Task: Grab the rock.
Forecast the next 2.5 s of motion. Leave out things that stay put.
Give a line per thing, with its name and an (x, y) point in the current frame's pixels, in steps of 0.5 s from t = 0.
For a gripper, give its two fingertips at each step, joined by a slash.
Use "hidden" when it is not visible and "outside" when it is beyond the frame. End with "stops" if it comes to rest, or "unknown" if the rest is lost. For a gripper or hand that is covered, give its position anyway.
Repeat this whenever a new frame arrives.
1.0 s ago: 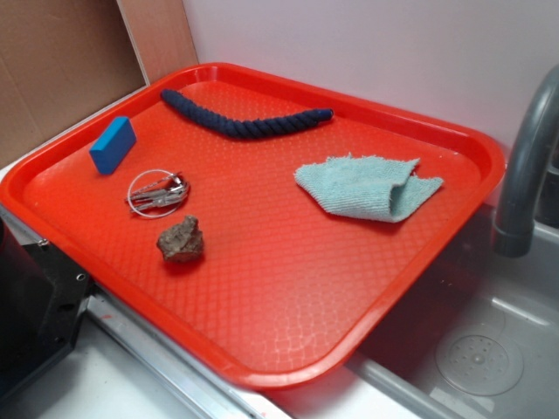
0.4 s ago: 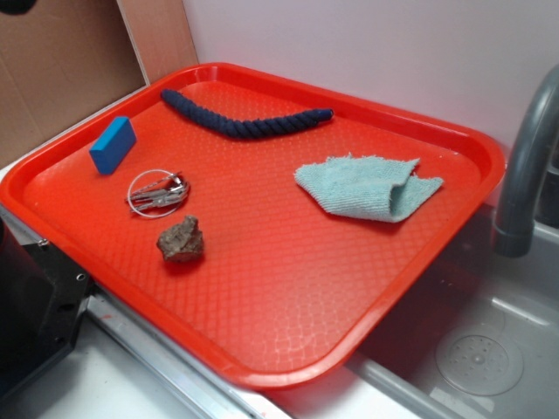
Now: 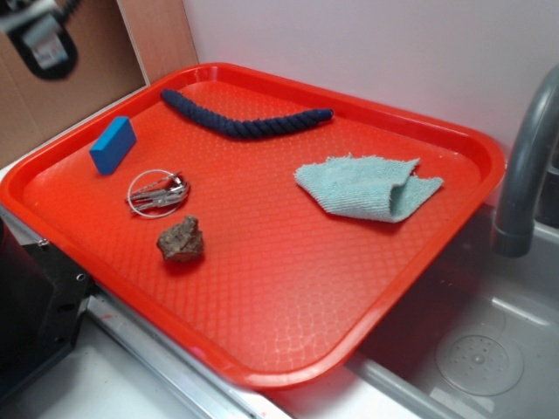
brown rock: (181, 240) (181, 240) (181, 240) (180, 241) (176, 221) (167, 170)
robot's right gripper: (38, 21)/(64, 48) (105, 86)/(123, 126) (150, 158)/(172, 205) (185, 204)/(207, 256) (186, 217)/(200, 253) (176, 180)/(193, 207)

